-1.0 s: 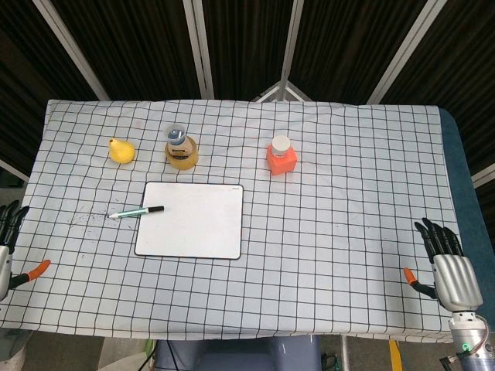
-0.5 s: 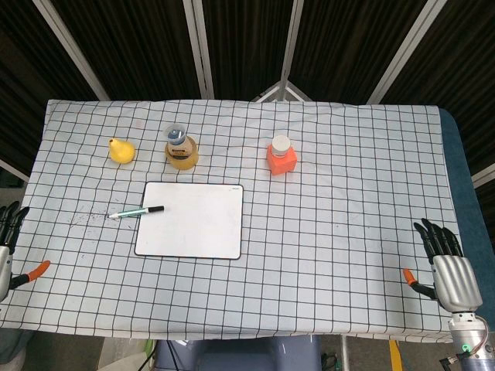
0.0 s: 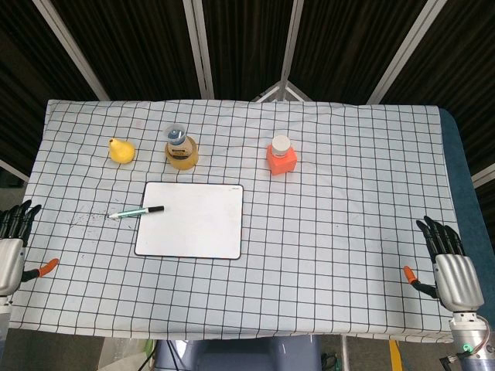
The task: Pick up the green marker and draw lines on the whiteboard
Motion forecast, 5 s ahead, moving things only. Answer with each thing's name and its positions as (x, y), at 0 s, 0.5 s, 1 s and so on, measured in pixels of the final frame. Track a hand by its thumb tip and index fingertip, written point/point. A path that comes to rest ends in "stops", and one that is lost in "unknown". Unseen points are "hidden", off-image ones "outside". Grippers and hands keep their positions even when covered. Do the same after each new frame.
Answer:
green marker with black cap: (137, 213) (137, 213) (137, 213) (137, 213) (137, 213) (138, 212) (170, 207) (204, 215) (211, 218) (209, 217) (204, 215)
left robot hand: (57, 260)/(41, 206) (99, 229)/(97, 204) (130, 216)/(128, 198) (138, 215)/(136, 199) (142, 216)/(141, 206) (143, 216)/(142, 208) (175, 212)/(175, 204) (210, 221)/(210, 212) (216, 224)/(217, 216) (214, 222)/(214, 215) (209, 219)/(209, 212)

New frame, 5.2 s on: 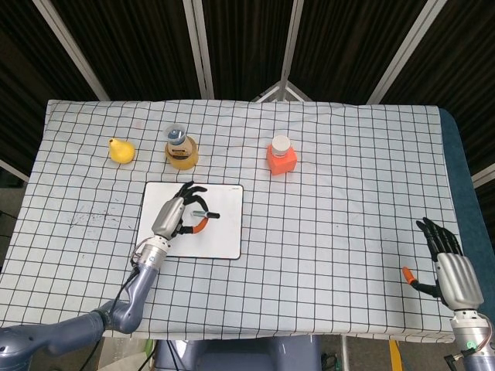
green marker with black cap: (201, 214) (173, 196) (176, 190) (203, 204) (218, 207) (216, 210) (201, 220) (179, 226) (158, 217) (138, 210) (124, 216)
left robot hand: (207, 218)/(207, 211) (179, 200)/(179, 193) (183, 194)/(183, 187) (209, 208)/(209, 201) (223, 211)/(223, 204) (222, 214)/(222, 207) (207, 224)/(206, 217) (185, 230)/(184, 223) (161, 221)/(161, 213) (139, 215)/(139, 206) (129, 220)/(128, 212)

